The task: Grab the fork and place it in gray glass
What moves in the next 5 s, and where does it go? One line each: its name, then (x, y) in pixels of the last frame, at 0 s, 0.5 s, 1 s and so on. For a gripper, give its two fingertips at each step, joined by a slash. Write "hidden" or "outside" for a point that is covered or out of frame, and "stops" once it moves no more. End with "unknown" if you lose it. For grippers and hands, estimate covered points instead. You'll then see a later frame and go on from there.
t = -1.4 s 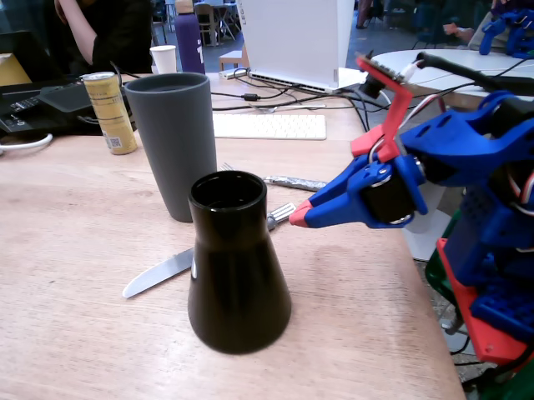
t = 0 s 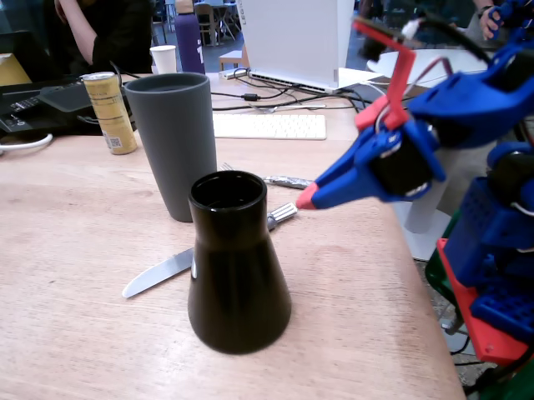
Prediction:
gripper: (299, 210)/(299, 210) (344, 100)/(344, 100) (346, 87)/(346, 87) (343, 80)/(343, 80) (297, 128)/(297, 128) (269, 147)/(269, 147) (272, 159)/(272, 159) (271, 160)/(281, 141) (285, 159)/(296, 141) (285, 167)/(294, 150) (282, 176)/(292, 159)

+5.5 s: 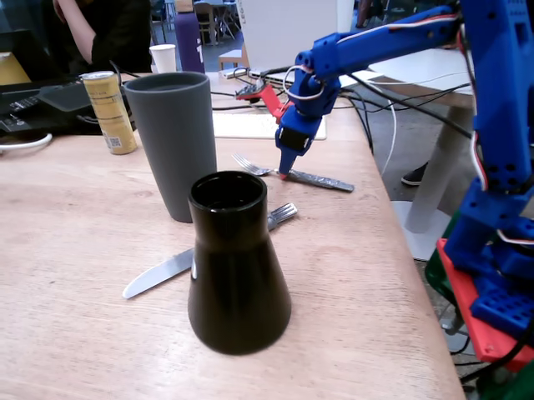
metal fork: (293, 175) (301, 152) (309, 122) (316, 77) hidden hidden (103, 7) (113, 4) (135, 18) (169, 50) (165, 111)
gripper: (284, 176)/(285, 173) (284, 176)/(285, 173) (297, 117)/(299, 115) (303, 80)/(305, 77) outside outside outside outside outside (157, 30)/(161, 29) (158, 56)/(185, 44)

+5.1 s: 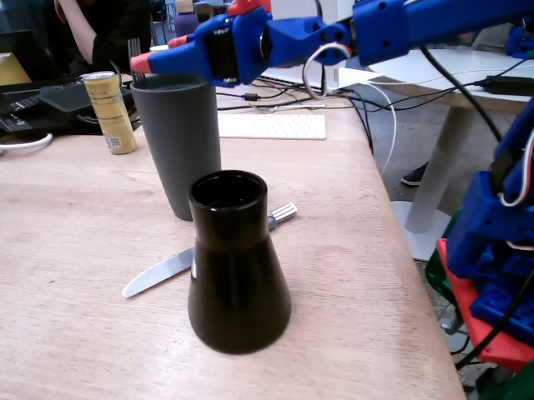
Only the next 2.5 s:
gripper: (158, 56)/(185, 44) outside (261, 101)/(271, 80) (277, 193)/(277, 193) (296, 222)/(296, 222) (296, 222)/(296, 222)

